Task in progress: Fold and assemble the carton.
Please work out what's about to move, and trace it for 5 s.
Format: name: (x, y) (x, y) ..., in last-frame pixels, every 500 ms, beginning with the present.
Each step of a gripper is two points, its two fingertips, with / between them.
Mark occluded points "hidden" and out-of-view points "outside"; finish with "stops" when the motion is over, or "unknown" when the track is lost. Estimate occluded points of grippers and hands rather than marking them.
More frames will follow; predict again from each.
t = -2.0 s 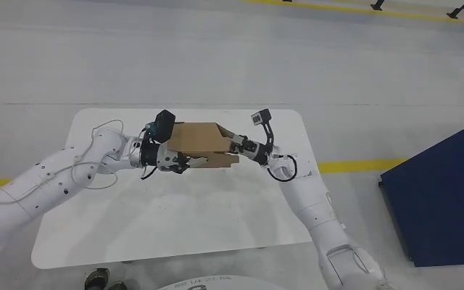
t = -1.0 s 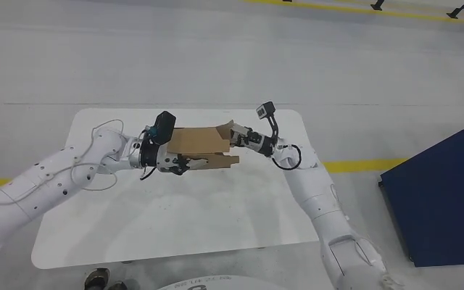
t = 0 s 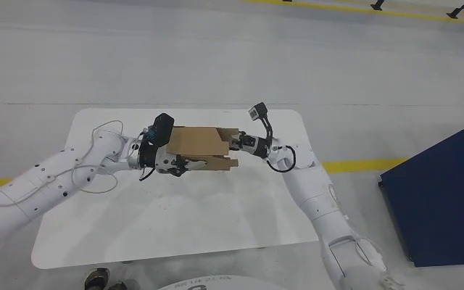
brown cardboard carton: (198, 149) (199, 149) (200, 151) (196, 147) (197, 149) (199, 151) (197, 151) (197, 153) (195, 149) (190, 138) (192, 139)
robot's left gripper: (209, 163)/(209, 163) (211, 165)/(211, 166) (212, 165)/(211, 165) (208, 161)/(208, 161) (211, 163)/(211, 163) (211, 164)/(211, 164) (209, 164)/(209, 164) (210, 165)/(210, 165) (211, 165)/(211, 165) (204, 148)/(204, 148) (208, 150)/(208, 150)
robot's right gripper: (225, 131)/(217, 139) (218, 144)/(214, 149) (219, 141)/(216, 146) (236, 138)/(224, 144) (219, 148)/(217, 150) (219, 147)/(218, 149) (236, 147)/(226, 147) (214, 159)/(220, 154) (211, 155)/(217, 152) (239, 145)/(234, 147) (231, 149)/(229, 150)

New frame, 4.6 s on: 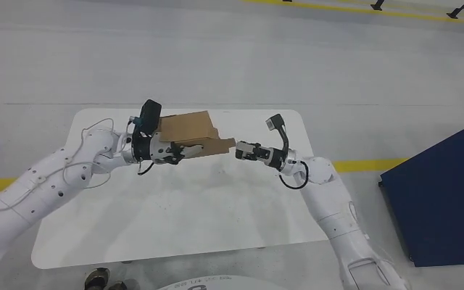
brown cardboard carton: (188, 135) (193, 140) (198, 144) (200, 146) (193, 141) (193, 142) (194, 147) (195, 152) stops
robot's left gripper: (205, 147)/(205, 147) (210, 152)/(210, 153) (214, 157)/(214, 158) (215, 158)/(215, 159) (207, 151)/(207, 152) (209, 154)/(209, 155) (213, 159)/(213, 159) (216, 167)/(216, 168) (213, 166)/(213, 167) (213, 166)/(213, 167) (216, 169)/(216, 169)
robot's right gripper: (238, 145)/(234, 147) (230, 149)/(228, 150) (221, 155)/(220, 154) (214, 154)/(216, 154) (251, 149)/(239, 148) (233, 155)/(229, 153) (226, 145)/(226, 147) (210, 153)/(216, 152) (227, 148)/(226, 149) (240, 153)/(234, 153) (212, 161)/(216, 158)

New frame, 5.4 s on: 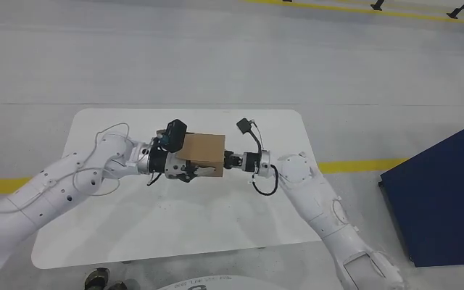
robot's left gripper: (217, 169)/(217, 170) (211, 164)/(211, 165) (196, 183)/(196, 184) (199, 162)/(195, 188) (221, 119)/(221, 164) (180, 109)/(188, 155) (157, 110)/(171, 153) (147, 130)/(159, 170) (156, 133)/(168, 170) (153, 126)/(166, 163) (147, 122)/(162, 158)
robot's right gripper: (206, 159)/(212, 156) (239, 151)/(234, 150) (253, 149)/(244, 149) (279, 150)/(265, 151) (264, 150)/(255, 152) (246, 151)/(242, 154) (229, 163)/(226, 163) (210, 153)/(211, 159) (202, 154)/(204, 161) (202, 159)/(203, 159) (187, 157)/(203, 158)

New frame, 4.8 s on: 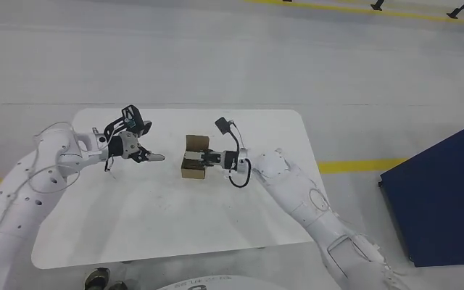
brown cardboard carton: (195, 157) (212, 157) (202, 155) (202, 155) (201, 159) (198, 169) (196, 179) (194, 184) stops
robot's left gripper: (151, 124)/(165, 161) (146, 120)/(163, 155) (147, 118)/(163, 154) (143, 116)/(160, 152) (144, 117)/(161, 153) (149, 120)/(166, 156) stops
robot's right gripper: (185, 155)/(197, 157) (194, 164)/(214, 162) (191, 174)/(209, 165) (208, 167)/(217, 164) (206, 158)/(222, 155) (206, 156)/(215, 154) (206, 168)/(206, 168) (201, 180)/(208, 175) (194, 179)/(206, 170) (194, 185)/(194, 184) (185, 192)/(186, 191)

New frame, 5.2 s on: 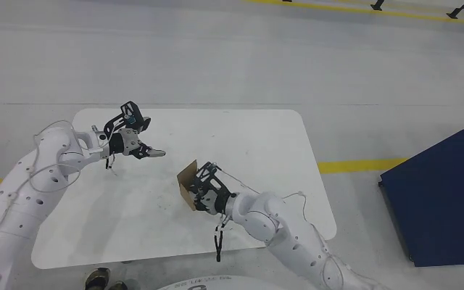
robot's right gripper: (187, 194)/(188, 194) (191, 192)/(191, 191) (189, 188)/(189, 188) (193, 188)/(193, 188) (194, 186)/(194, 186) (196, 187)/(196, 187) (195, 186)/(195, 186) (196, 190)/(196, 190) (195, 189)/(196, 189) (189, 184)/(189, 184) (180, 194)/(180, 194)

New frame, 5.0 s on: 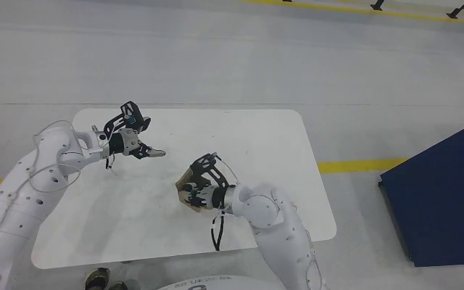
robot's right gripper: (180, 194)/(180, 194) (182, 192)/(182, 191) (184, 187)/(185, 187) (188, 185)/(188, 184) (198, 168)/(198, 168) (198, 172)/(198, 172) (196, 169)/(197, 169) (199, 164)/(199, 164) (195, 179)/(195, 179) (193, 178)/(193, 179) (191, 176)/(191, 177)

